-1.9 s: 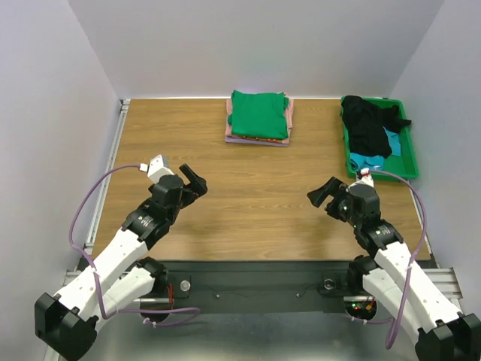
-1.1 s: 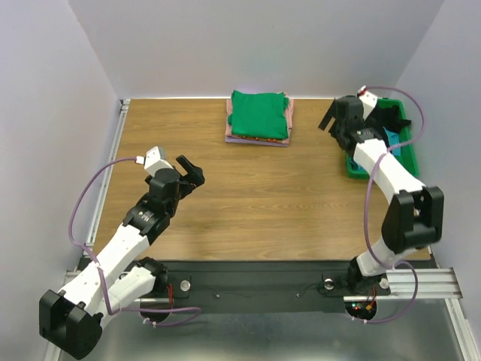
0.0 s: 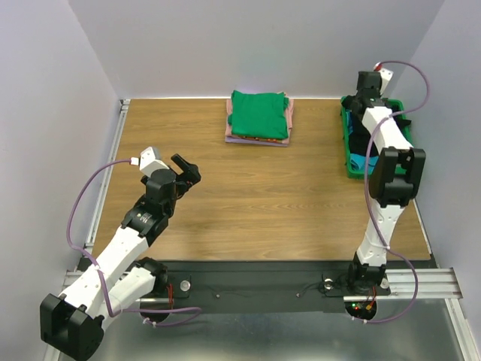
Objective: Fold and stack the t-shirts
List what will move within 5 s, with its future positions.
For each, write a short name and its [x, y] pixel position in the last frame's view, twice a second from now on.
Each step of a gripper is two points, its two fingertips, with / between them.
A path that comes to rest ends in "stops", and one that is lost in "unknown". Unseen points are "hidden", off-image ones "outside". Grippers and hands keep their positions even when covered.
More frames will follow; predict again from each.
black t-shirt: [371, 125] [390, 72] [240, 152] [248, 164] [256, 175] [260, 180] [262, 179] [249, 180] [250, 176] [250, 192] [243, 212]
robot's left gripper: [174, 179]/[195, 166] [175, 182]/[195, 169] [169, 191]/[188, 176] [168, 197]/[187, 181] [161, 201]/[180, 183] [161, 213]/[174, 198] [172, 200]/[173, 199] [166, 178]/[166, 178] [128, 150]/[128, 150] [84, 165]/[84, 165] [133, 146]/[134, 144]
robot's right gripper: [364, 108]/[364, 108] outside [235, 63]/[235, 63] [296, 123]/[297, 123] [310, 152]/[334, 160] [243, 212]/[267, 207] [247, 204]/[268, 201] [278, 182]/[278, 182] [320, 127]/[320, 127] [380, 114]/[380, 114] [313, 80]/[313, 80]

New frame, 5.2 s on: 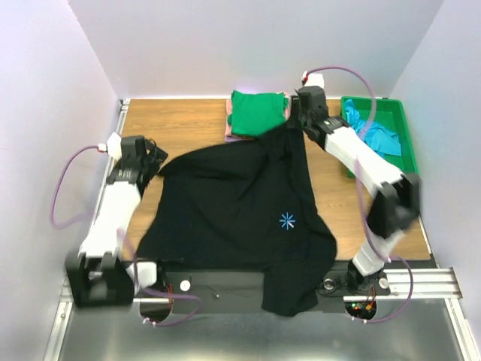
black t-shirt: [246, 213] [247, 212] [247, 211] [246, 211] [245, 211] [245, 211] [257, 191] [261, 186] stops
robot's left gripper: [146, 175]/[161, 154] [147, 183]/[162, 163] [162, 204]/[176, 185] [164, 195]/[177, 177] [151, 201]/[165, 181] [163, 210]/[177, 191] [174, 182]/[189, 165] [167, 183]/[182, 165] [156, 219]/[170, 199] [161, 205]/[170, 193] [174, 194]/[174, 194]
robot's right gripper: [292, 117]/[311, 117] [290, 149]/[314, 152] [291, 178]/[315, 180] [321, 167]/[345, 172] [299, 167]/[325, 172] [277, 203]/[301, 205] [288, 171]/[311, 176] [293, 165]/[316, 169] [307, 180]/[328, 190] [308, 195]/[328, 207] [307, 202]/[328, 213]

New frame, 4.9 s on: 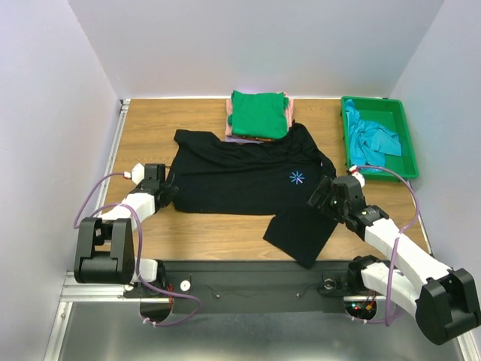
black t-shirt: [262, 185] [262, 187] [261, 188] [256, 178] [258, 180] [259, 180] [258, 179] [256, 163] [255, 154] [250, 197] [246, 212]
robot's left gripper: [172, 196]/[174, 194] [171, 201]/[171, 201] [169, 203]/[169, 203] [172, 192]/[172, 192] [172, 184]/[173, 184] [173, 184]/[173, 184] [172, 185]/[172, 185] [150, 144]/[150, 144] [91, 107]/[91, 107] [82, 124]/[82, 124] [150, 126]/[150, 126]
robot's right gripper: [307, 198]/[328, 210] [288, 221]/[312, 226] [295, 256]/[322, 257] [282, 216]/[307, 219] [282, 229]/[307, 229] [283, 245]/[308, 244] [295, 241]/[295, 241] [322, 150]/[322, 151] [439, 59]/[439, 59] [478, 46]/[478, 45] [311, 80]/[311, 80]

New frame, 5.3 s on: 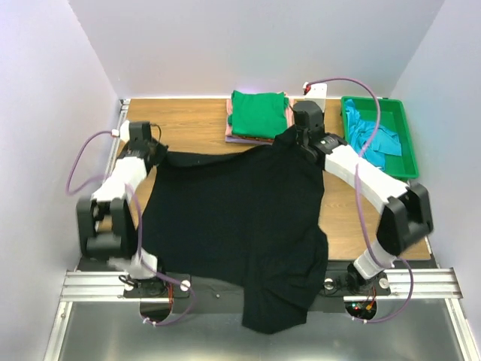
black t-shirt: [243, 221] [243, 217] [243, 204] [256, 205] [261, 208] [245, 204] [237, 201] [233, 201] [228, 206] [224, 209] [223, 209]
robot's left gripper: [165, 150]/[166, 150] [172, 144]/[172, 144] [160, 138]/[160, 138] [76, 144]/[76, 144] [57, 128]/[57, 128] [160, 147]/[160, 146] [169, 143]/[169, 143] [164, 114]/[164, 114] [172, 116]/[172, 116] [166, 129]/[167, 129] [161, 131]/[161, 131]
robot's right gripper: [312, 119]/[312, 119] [307, 120]/[307, 120] [327, 117]/[327, 117] [430, 135]/[430, 134] outside [329, 135]/[329, 135] [320, 132]/[320, 132] [316, 138]/[316, 138] [304, 153]/[304, 153] [283, 183]/[283, 183] [287, 188]/[287, 188]

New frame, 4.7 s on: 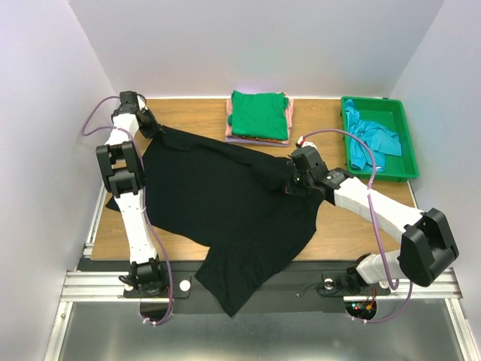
black t-shirt: [223, 209] [223, 209] [222, 211] [222, 211] [225, 211] [240, 206] [252, 199] stops
robot's left gripper: [165, 133]/[165, 133] [158, 130]/[158, 129] [151, 142]/[157, 138] [133, 144]/[152, 130] [166, 143]/[184, 132] [166, 166]/[183, 152] [173, 172]/[191, 159] [156, 192]/[173, 173] [163, 219]/[176, 198] [162, 177]/[173, 164] [163, 168]/[165, 165]
robot's right gripper: [285, 187]/[286, 187] [283, 192]/[283, 192] [285, 216]/[287, 216] [278, 210]/[301, 212] [284, 193]/[307, 200] [298, 166]/[319, 174] [306, 156]/[328, 159] [314, 164]/[336, 173] [313, 174]/[333, 185] [312, 178]/[332, 190] [314, 179]/[335, 190]

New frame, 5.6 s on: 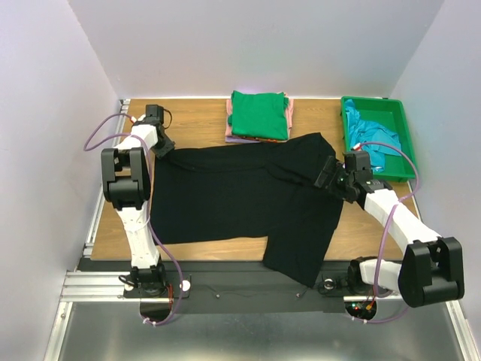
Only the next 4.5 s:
black t-shirt: [252, 199] [252, 199] [252, 199] [251, 200] [247, 200] [244, 201] stops
robot's left gripper: [166, 156]/[172, 152] [167, 161]/[177, 153] [175, 156]/[175, 156] [167, 164]/[167, 164] [154, 167]/[165, 162] [164, 160]/[184, 147] [155, 169]/[172, 155] [150, 170]/[168, 155] [160, 173]/[178, 158] [166, 171]/[184, 157]
robot's right gripper: [315, 182]/[336, 193] [315, 183]/[336, 194] [315, 183]/[336, 194] [313, 187]/[335, 197] [313, 187]/[335, 197] [311, 186]/[333, 196] [311, 183]/[332, 191] [311, 179]/[332, 187] [309, 171]/[330, 178] [308, 169]/[328, 178]

